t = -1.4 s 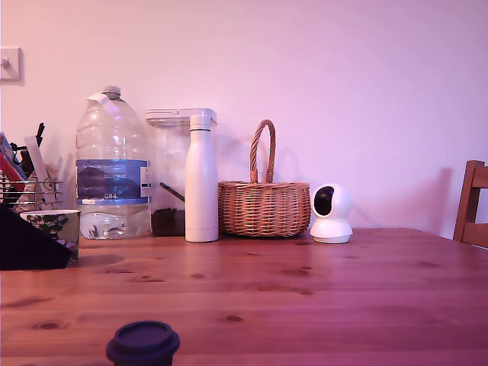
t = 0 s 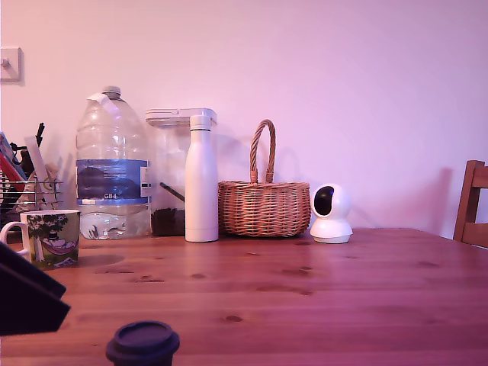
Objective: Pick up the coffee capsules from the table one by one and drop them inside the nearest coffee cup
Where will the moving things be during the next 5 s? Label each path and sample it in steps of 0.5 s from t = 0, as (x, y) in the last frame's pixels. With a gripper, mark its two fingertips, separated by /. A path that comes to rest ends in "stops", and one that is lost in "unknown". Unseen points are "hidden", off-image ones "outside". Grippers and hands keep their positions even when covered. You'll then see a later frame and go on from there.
dark coffee capsule: (143, 355) (143, 355) (143, 355) (143, 355) (143, 355) (147, 353) (144, 350) (130, 242) (91, 184) hidden hidden
black robot gripper: (65, 289)/(69, 307) (69, 329)/(72, 349) (86, 349)/(90, 364) (112, 357)/(119, 364) (137, 364)/(147, 364) (147, 364)/(155, 364) (146, 364)/(152, 364) (146, 253)/(154, 260) (115, 190)/(123, 200) outside outside

